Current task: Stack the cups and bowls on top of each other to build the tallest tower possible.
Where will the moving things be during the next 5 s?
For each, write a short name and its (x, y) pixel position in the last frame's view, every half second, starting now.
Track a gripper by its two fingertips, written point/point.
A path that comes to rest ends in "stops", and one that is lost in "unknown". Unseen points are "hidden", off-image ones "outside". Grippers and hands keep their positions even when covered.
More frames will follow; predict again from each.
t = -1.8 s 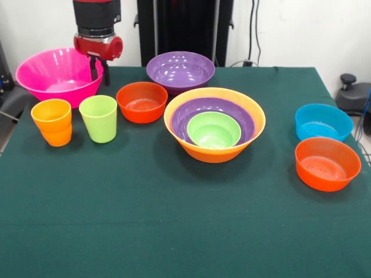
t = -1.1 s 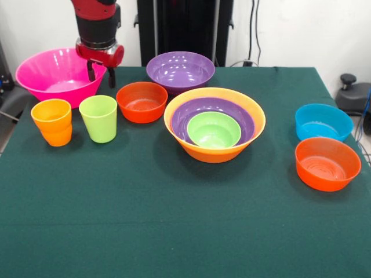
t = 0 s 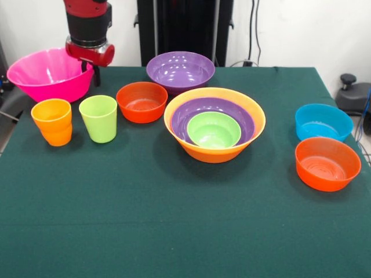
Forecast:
large pink bowl: (51, 75) (46, 75) (50, 54) (49, 27) (67, 22) (117, 50) (163, 76) (176, 83) (183, 90) (201, 107) (214, 107)
gripper: (95, 85)/(91, 83) (87, 82)/(85, 81) (83, 54)/(83, 54) (89, 25)/(89, 25) (108, 20)/(108, 20) (169, 48)/(169, 48) (208, 79)/(208, 79) (219, 91)/(219, 91) (230, 98)/(230, 98) (251, 113)/(230, 104) (251, 114)/(230, 105)

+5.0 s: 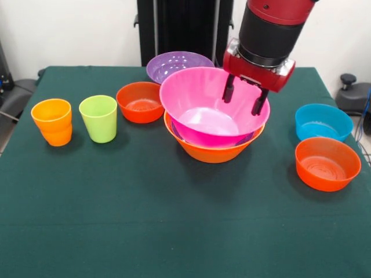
gripper: (252, 115)/(231, 105) (241, 112)/(221, 101) (256, 72)/(235, 60) (242, 13)/(220, 2) (190, 3)/outside (113, 26)/(101, 17) (114, 29)/(102, 22) (126, 60)/(112, 54) (137, 93)/(122, 88) (156, 100)/(140, 96) (157, 100)/(141, 97)

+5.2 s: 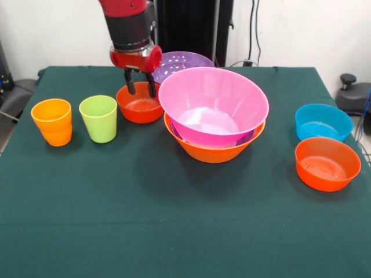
gripper: (150, 95)/(135, 92) (140, 76)/(124, 73) (140, 76)/(124, 73) (140, 78)/(124, 75) (134, 75)/(119, 73) (152, 93)/(136, 92) (161, 96)/(147, 96) (160, 96)/(145, 96) (146, 93)/(131, 92) (135, 88)/(120, 87) (135, 89)/(121, 87)

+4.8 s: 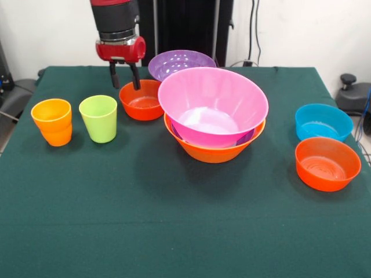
small red-orange bowl: (144, 100) (144, 100) (144, 100) (144, 98) (144, 98) (145, 90) (140, 83) (133, 77) (133, 69) (138, 60) (151, 54)
gripper: (136, 89)/(121, 87) (138, 89)/(123, 88) (145, 94)/(131, 93) (136, 98)/(134, 98) (135, 98)/(135, 98) (134, 95)/(134, 95) (125, 83)/(125, 83) (117, 78)/(117, 78) (115, 69)/(115, 69) (117, 61)/(117, 61) (132, 57)/(132, 57)

